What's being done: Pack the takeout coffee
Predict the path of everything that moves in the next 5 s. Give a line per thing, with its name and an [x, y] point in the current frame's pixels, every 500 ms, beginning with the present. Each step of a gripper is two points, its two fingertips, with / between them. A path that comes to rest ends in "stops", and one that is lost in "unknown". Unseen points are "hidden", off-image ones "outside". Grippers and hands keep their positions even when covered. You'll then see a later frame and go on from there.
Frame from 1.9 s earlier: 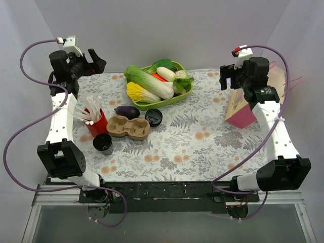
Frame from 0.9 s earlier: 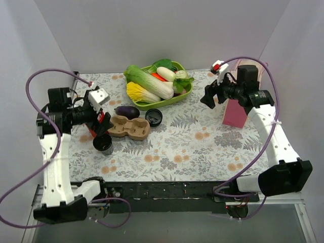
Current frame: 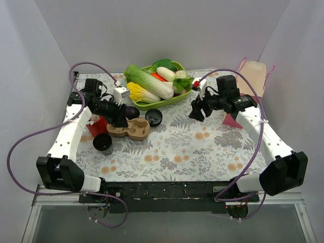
dark translucent coffee cup: [103, 144] [103, 144] [103, 144] [103, 144] [103, 144] [103, 144] [102, 144] [100, 145] [98, 139] [101, 127] [131, 107]
robot's left gripper: [124, 122]/[128, 126] [112, 134]/[115, 137] [108, 147]/[112, 149] [107, 145]/[110, 146] [109, 145]/[111, 147] [109, 146]/[110, 147] [109, 144]/[110, 145] [104, 141]/[105, 142] [102, 139]/[103, 140] [101, 129]/[102, 130] [126, 106]/[127, 107]

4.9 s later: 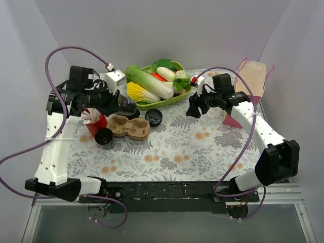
dark translucent coffee cup: [124, 105] [159, 125] [171, 141] stops
robot's left gripper: [120, 109]/[121, 109] [157, 123]/[157, 124] [172, 146]/[172, 147] [174, 147]/[174, 148] [173, 149]/[173, 150] [175, 145]/[176, 150] [172, 119]/[176, 127] [150, 116]/[155, 123] [155, 117]/[159, 122] [159, 119]/[162, 124] [159, 120]/[161, 124]
robot's right gripper: [186, 113]/[192, 106] [207, 94]/[218, 89] [215, 92]/[226, 87] [214, 96]/[224, 91] [213, 99]/[223, 95] [212, 101]/[223, 96] [210, 101]/[218, 96] [200, 104]/[207, 99] stops

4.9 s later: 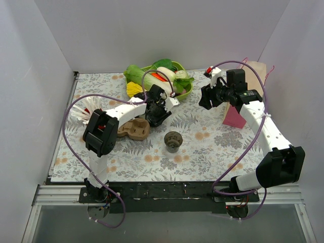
black coffee lid: [154, 117] [154, 117] [154, 118] [154, 118] [155, 118] [156, 119] [157, 116] [157, 111] [158, 106] [166, 118] [169, 129]
robot's left gripper: [159, 120]/[161, 124] [159, 122]/[160, 124] [159, 122]/[160, 124] [159, 123]/[160, 124] [159, 123]/[160, 124] [160, 122]/[161, 124] [161, 124]/[162, 124] [160, 118]/[161, 119] [160, 112]/[160, 113] [164, 119]/[164, 119] [167, 128]/[167, 128]
robot's right gripper: [200, 103]/[207, 98] [200, 103]/[207, 98] [200, 103]/[207, 98] [199, 104]/[207, 98] [199, 103]/[207, 98] [199, 103]/[207, 98] [199, 104]/[206, 99] [198, 104]/[206, 99] [193, 108]/[198, 100] [192, 112]/[196, 103] [189, 130]/[192, 121]

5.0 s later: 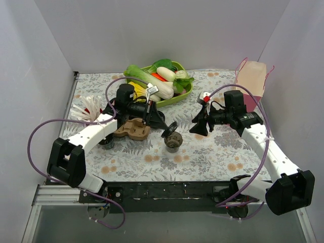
black coffee lid: [170, 130] [173, 137] [173, 138] [173, 139] [172, 139] [171, 140] [171, 139] [171, 138] [171, 139] [170, 140] [164, 139]
robot's left gripper: [168, 128]/[168, 128] [171, 134]/[171, 134] [171, 134]/[171, 134] [172, 134]/[172, 134] [172, 134]/[172, 134] [172, 133]/[172, 131] [172, 130]/[173, 128] [171, 128]/[174, 126] [170, 129]/[173, 127] stops
robot's right gripper: [189, 130]/[192, 121] [185, 134]/[188, 125] [181, 138]/[182, 129] [178, 138]/[178, 129] [176, 136]/[177, 130] [176, 136]/[177, 131] [176, 135]/[177, 131] [176, 135]/[177, 130] [176, 135]/[177, 130] [175, 134]/[177, 129] [175, 133]/[176, 127]

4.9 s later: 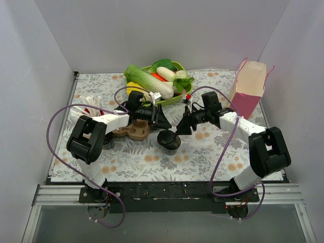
black coffee lid: [167, 138] [156, 142] [155, 143] [154, 143] [154, 143] [153, 144] [153, 143] [163, 135] [167, 139] [170, 141] [170, 141]
robot's left gripper: [169, 128]/[171, 127] [168, 128]/[171, 127] [155, 131]/[157, 136] [153, 145]/[154, 152] [153, 148]/[154, 155] [153, 151]/[153, 153] [153, 148]/[153, 149] [162, 134]/[163, 135] [169, 136]/[169, 136] stops
robot's right gripper: [175, 133]/[176, 128] [175, 133]/[176, 127] [180, 126]/[182, 118] [186, 124]/[189, 117] [188, 123]/[191, 116] [188, 124]/[192, 116] [189, 124]/[192, 116] [185, 121]/[187, 114] [184, 130]/[185, 125] [179, 136]/[181, 131] [174, 138]/[177, 132]

